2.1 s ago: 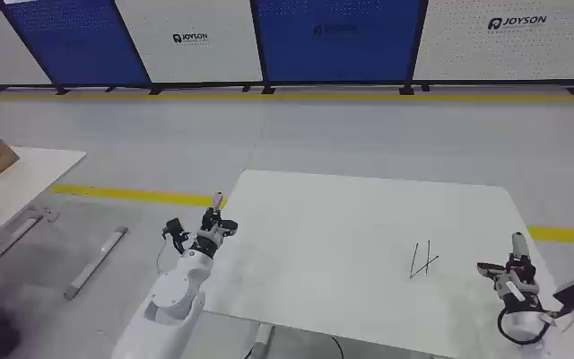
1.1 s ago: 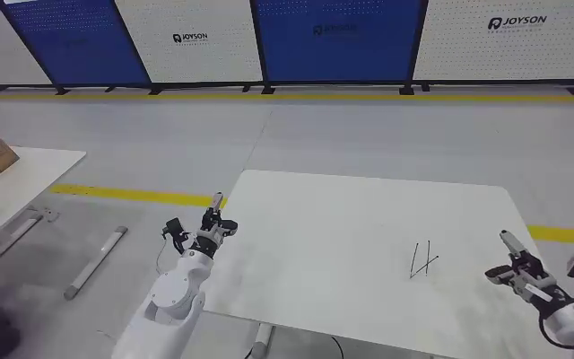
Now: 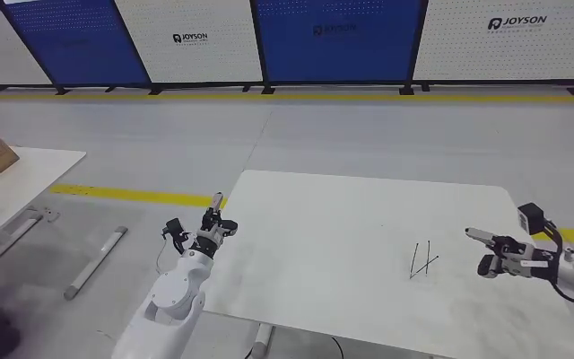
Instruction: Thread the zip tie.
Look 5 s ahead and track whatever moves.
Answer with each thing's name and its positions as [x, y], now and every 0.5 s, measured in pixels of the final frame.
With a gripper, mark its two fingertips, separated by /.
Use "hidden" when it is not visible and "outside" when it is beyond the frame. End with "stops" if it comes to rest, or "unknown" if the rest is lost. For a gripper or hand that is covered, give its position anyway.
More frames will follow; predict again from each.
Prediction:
robot's right gripper: [467, 230]/[477, 266] [451, 247]/[466, 270] [446, 259]/[463, 274] [445, 247]/[464, 267] [431, 248]/[455, 270] [432, 243]/[451, 266] [432, 249]/[445, 266] [432, 252]/[442, 265] [432, 254]/[438, 262] [432, 253]/[437, 260] [434, 257]/[435, 257]

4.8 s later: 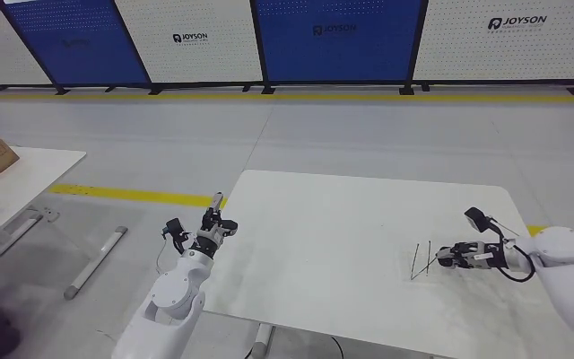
black zip tie: [425, 267] [428, 267] [438, 262] [425, 253] [396, 240] [392, 231] [376, 233] [368, 231] [360, 229] [355, 228] [355, 228]
robot's left gripper: [231, 222]/[219, 191] [231, 222]/[219, 191] [231, 222]/[219, 191] [231, 222]/[219, 191] [277, 225]/[279, 203] [287, 232]/[292, 213] [324, 253]/[337, 238] [334, 263]/[346, 248] [342, 260]/[352, 243] [348, 248]/[357, 224] [350, 238]/[356, 215]
robot's right gripper: [434, 256]/[435, 257] [438, 255]/[438, 255] [455, 243]/[455, 244] [445, 250]/[445, 250] [413, 233]/[413, 233] [409, 226]/[408, 227] [392, 230]/[392, 230] [373, 226]/[373, 227] stops

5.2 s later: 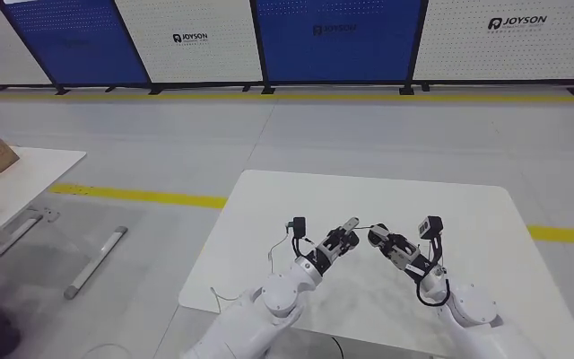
black zip tie: [355, 228] [355, 228] [355, 228] [356, 229] [348, 232] [338, 237] [332, 232] [327, 225] [321, 217] [319, 219] [319, 232]
robot's left gripper: [352, 233]/[356, 216] [354, 223]/[354, 223] [353, 230]/[356, 217] [355, 229]/[359, 219] [358, 225]/[359, 224] [345, 230]/[345, 229] [341, 231]/[341, 231] [330, 217]/[330, 217] [328, 215]/[328, 215] [321, 211]/[321, 211] [323, 230]/[323, 230]
robot's right gripper: [370, 226]/[370, 227] [370, 226]/[370, 227] [370, 226]/[370, 227] [370, 226]/[370, 227] [369, 227]/[369, 228] [392, 224]/[380, 244] [405, 226]/[387, 252] stops

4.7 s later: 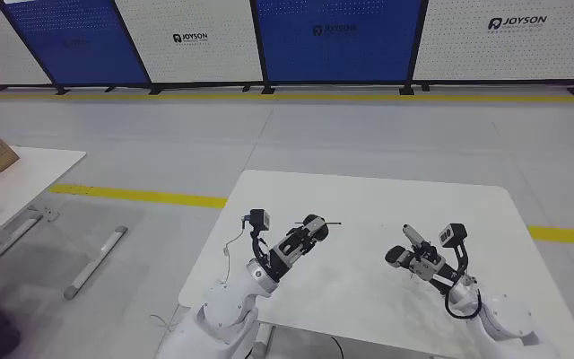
black zip tie: [318, 223] [319, 238] [323, 232] [323, 234] [324, 236] [325, 238] [322, 234] [322, 234] [324, 240] stops
robot's left gripper: [324, 217]/[323, 217] [325, 233]/[325, 233] [328, 226]/[328, 226] [323, 216]/[323, 216] [329, 228]/[329, 227] [330, 233]/[330, 233] [327, 226]/[327, 226] [328, 229]/[328, 228] [331, 241]/[332, 241] stops

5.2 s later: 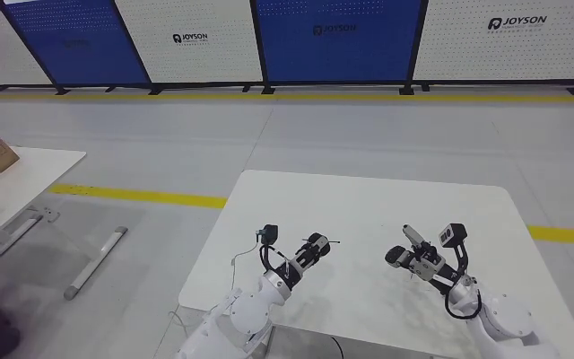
robot's right gripper: [405, 226]/[387, 252] [398, 223]/[398, 248] [396, 241]/[413, 262] [410, 236]/[435, 255] [408, 246]/[443, 263] [404, 251]/[451, 261] [400, 258]/[447, 261] [394, 261]/[441, 263] [403, 255]/[434, 261] [408, 252]/[434, 259] [404, 256]/[427, 261]

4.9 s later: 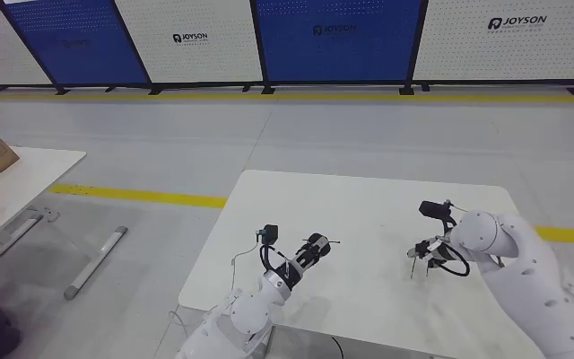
black zip tie: [414, 261] [414, 261] [414, 261] [414, 261] [415, 259] [422, 251] [429, 238] [441, 228] [447, 227] stops
robot's right gripper: [405, 254]/[428, 260] [403, 256]/[422, 261] [403, 258]/[419, 262] [410, 262]/[413, 262] [410, 263]/[411, 263] [418, 247]/[419, 247] [426, 244]/[426, 244] [443, 222]/[443, 222] stops

